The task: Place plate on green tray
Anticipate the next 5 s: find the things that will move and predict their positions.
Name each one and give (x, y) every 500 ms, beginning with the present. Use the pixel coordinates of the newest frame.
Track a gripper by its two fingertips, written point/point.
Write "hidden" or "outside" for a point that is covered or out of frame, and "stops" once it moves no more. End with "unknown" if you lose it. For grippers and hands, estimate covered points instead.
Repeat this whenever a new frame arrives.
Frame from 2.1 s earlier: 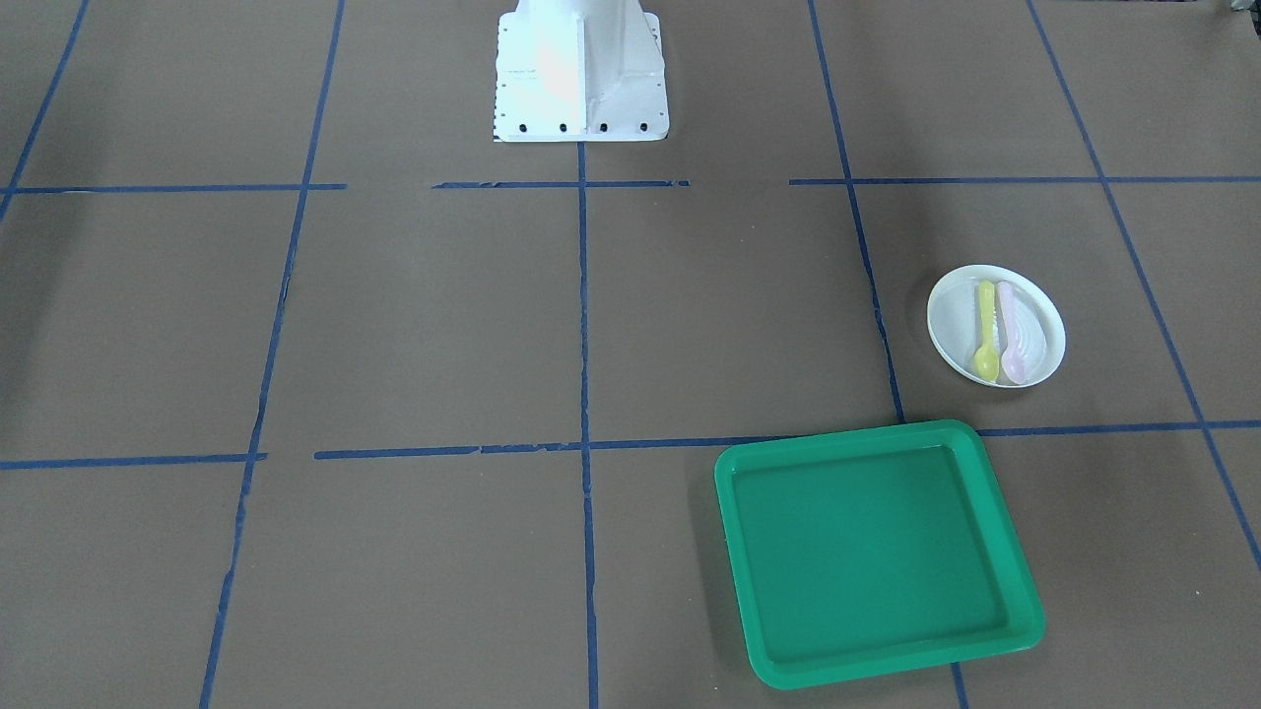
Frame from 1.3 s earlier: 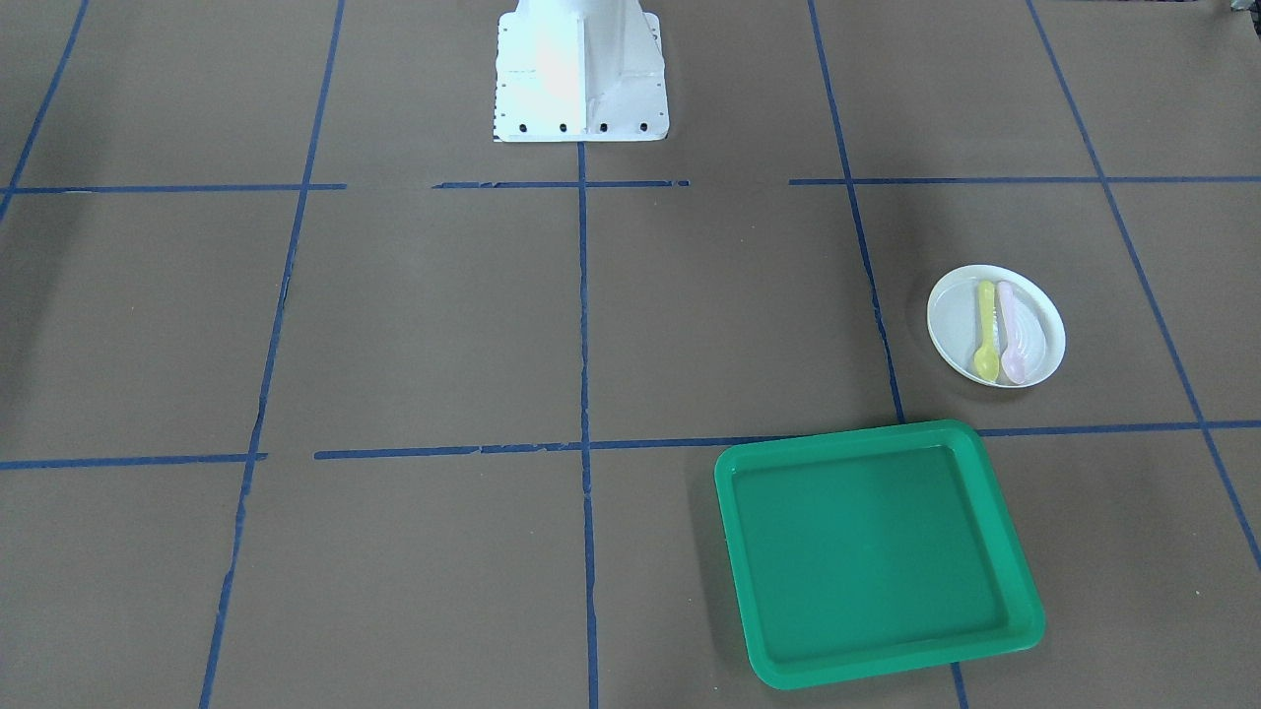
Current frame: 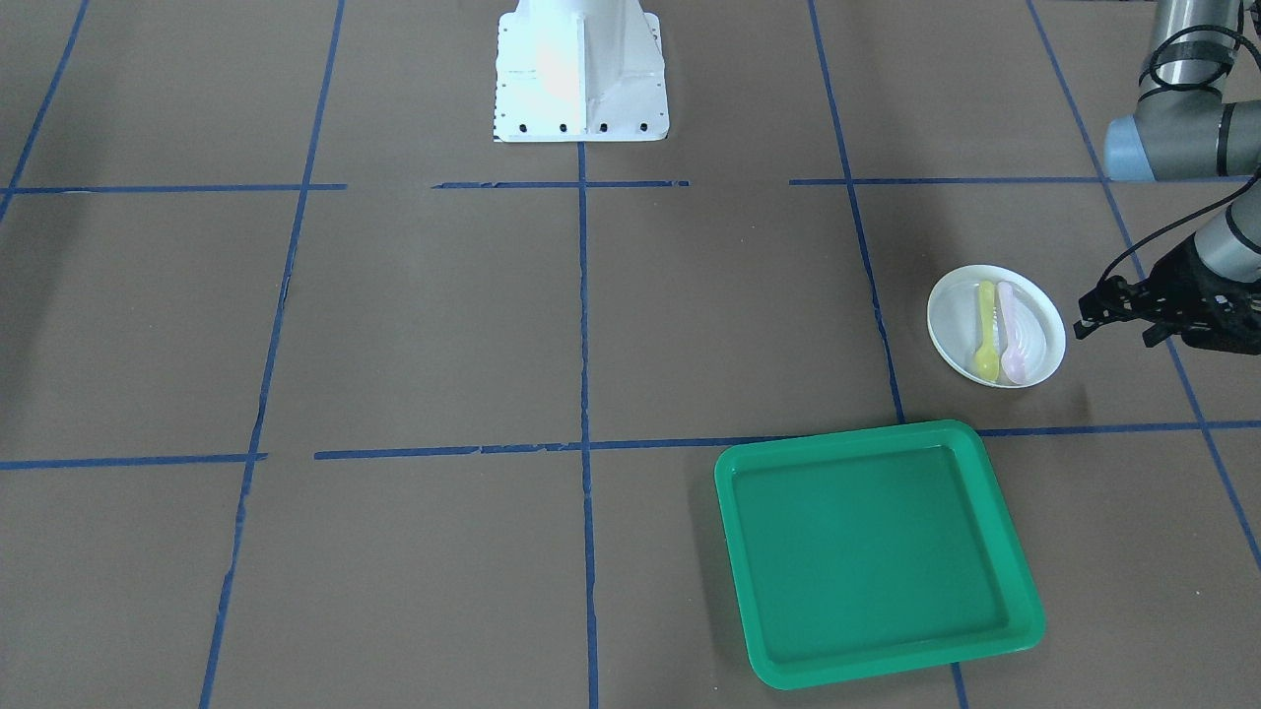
white round plate: (995, 325) (995, 325) (995, 325) (995, 325) (995, 325) (992, 303) (988, 282) (978, 330) (965, 406) (952, 482) (919, 512)
yellow plastic spoon: (985, 333) (985, 333) (985, 333) (985, 333) (985, 333) (980, 311) (975, 290) (965, 339) (954, 416) (943, 493) (913, 523)
pink plastic spoon: (1011, 335) (1011, 335) (1011, 335) (1011, 335) (1011, 335) (1006, 315) (1002, 295) (993, 340) (983, 410) (973, 480) (940, 508)
black robot gripper: (1078, 327)/(1082, 333) (1056, 328)/(1062, 337) (1045, 329)/(1052, 338) (1043, 329)/(1048, 336) (1040, 329)/(1044, 335) (1044, 308)/(1047, 314) (1047, 288)/(1049, 293) (1037, 325)/(1040, 331) (1022, 386)/(1025, 393) (1007, 446)/(1011, 454) (975, 469)/(978, 476)

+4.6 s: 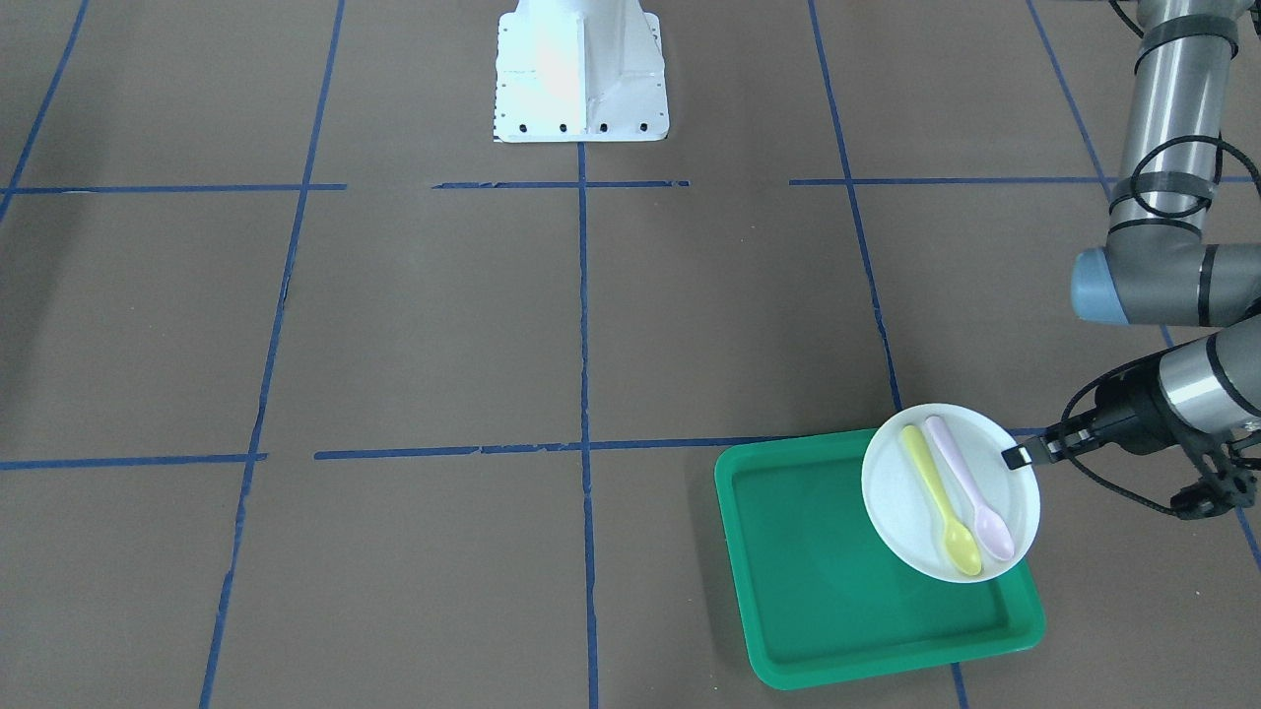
white round plate: (950, 492) (914, 515) (879, 537) (869, 544) stops
yellow plastic spoon: (942, 504) (908, 527) (875, 549) (864, 556) stops
pink plastic spoon: (971, 490) (935, 511) (899, 532) (887, 539) stops
black robot gripper: (1005, 455)/(1009, 463) (970, 471)/(973, 478) (934, 488)/(938, 494) (927, 487)/(931, 495) (930, 481)/(936, 490) (1025, 431)/(1030, 440) (1120, 381)/(1124, 390) outside outside outside outside

